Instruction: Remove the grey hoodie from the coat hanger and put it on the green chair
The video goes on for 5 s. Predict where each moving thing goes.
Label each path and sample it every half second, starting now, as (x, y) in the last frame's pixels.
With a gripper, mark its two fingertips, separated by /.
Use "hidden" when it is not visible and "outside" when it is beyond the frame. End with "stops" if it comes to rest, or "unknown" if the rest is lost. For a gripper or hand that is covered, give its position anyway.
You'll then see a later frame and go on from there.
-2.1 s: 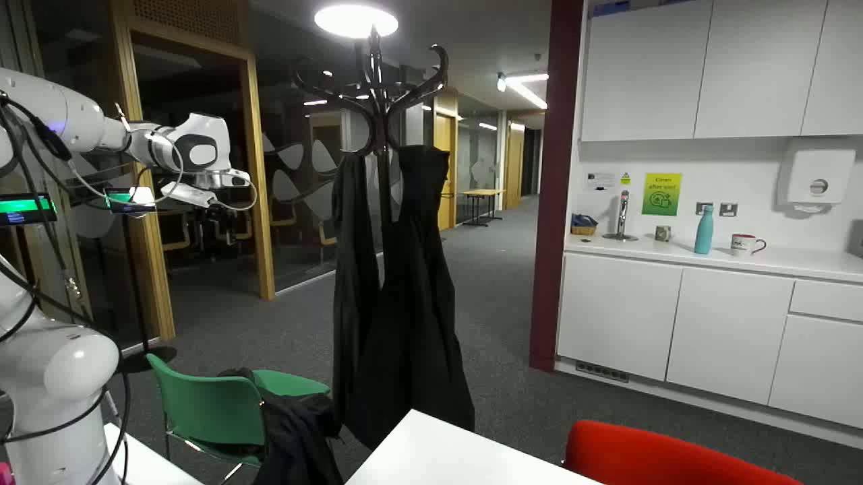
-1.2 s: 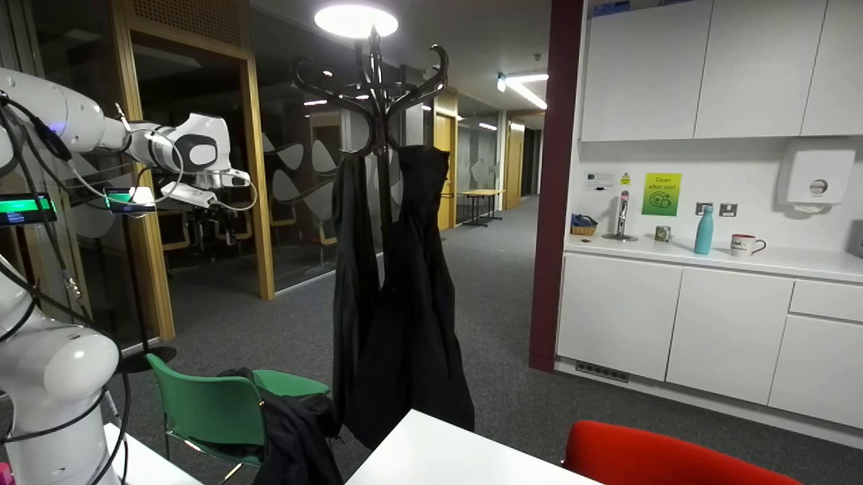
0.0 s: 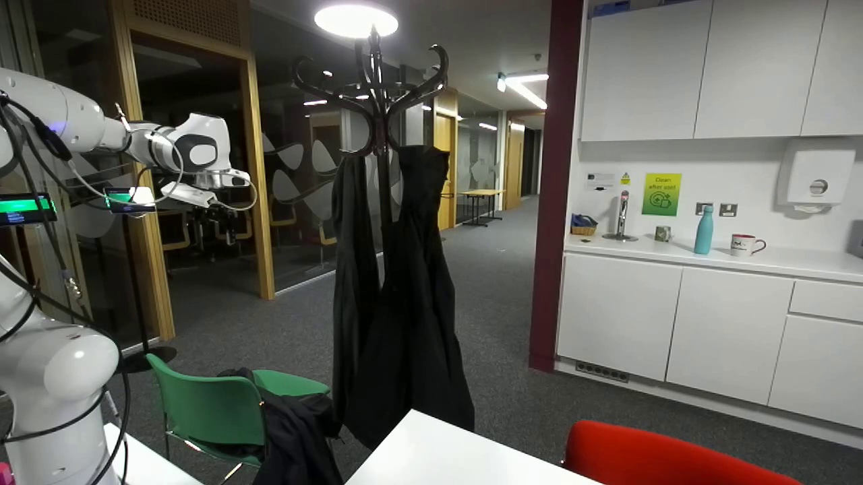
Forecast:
gripper: (233, 243)/(209, 236) (233, 243)/(209, 236) (233, 243)/(209, 236) (233, 243)/(209, 236) (246, 243)/(223, 237) (293, 234)/(272, 234) (311, 229)/(291, 231) (323, 222)/(306, 225) (340, 215)/(329, 221) (339, 208)/(328, 213) (335, 207)/(321, 205)

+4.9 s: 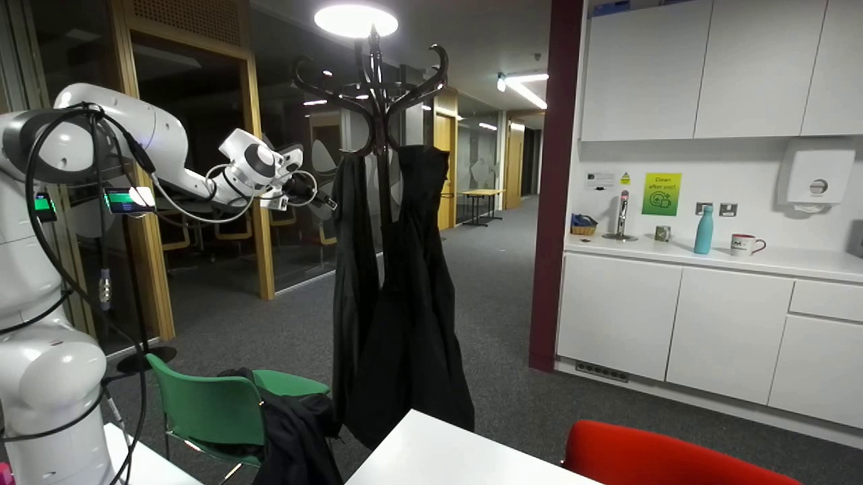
grey hoodie: (356, 292) (356, 292) (356, 292) (356, 292) (357, 292) (357, 292) (357, 291) (349, 293) (337, 300) (325, 307) (314, 313)
gripper: (335, 207)/(322, 206) (337, 205)/(323, 203) (342, 202)/(328, 202) (342, 202)/(328, 202) (348, 201)/(334, 202) (353, 204)/(342, 205) (351, 201)/(348, 201) (338, 188)/(337, 188) (319, 177)/(318, 177) (305, 179)/(304, 179) (294, 185)/(293, 185)

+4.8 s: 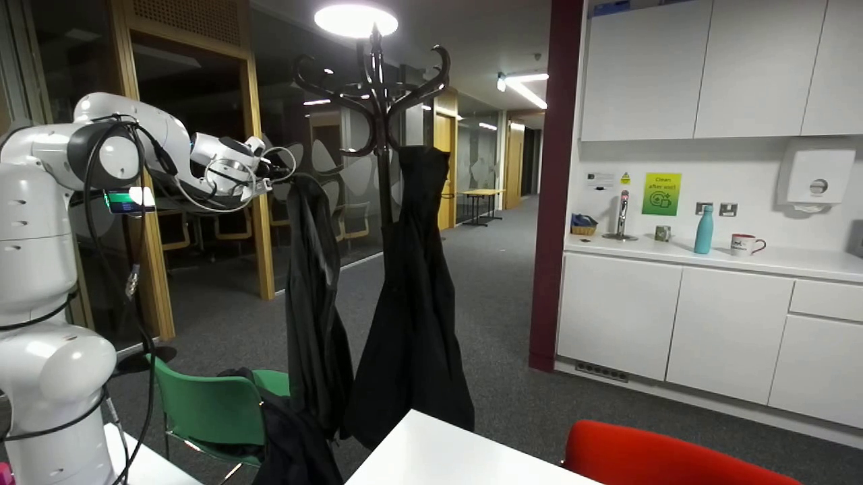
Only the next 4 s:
grey hoodie: (318, 311) (308, 315) (296, 319) (284, 342) (292, 381) (295, 392) stops
gripper: (298, 182)/(297, 183) (282, 189)/(281, 190) (258, 199)/(257, 200) (244, 203)/(237, 204) (246, 199)/(227, 201) (258, 194)/(237, 198) (264, 195)/(244, 200) (270, 229)/(251, 226) (278, 255)/(261, 251)

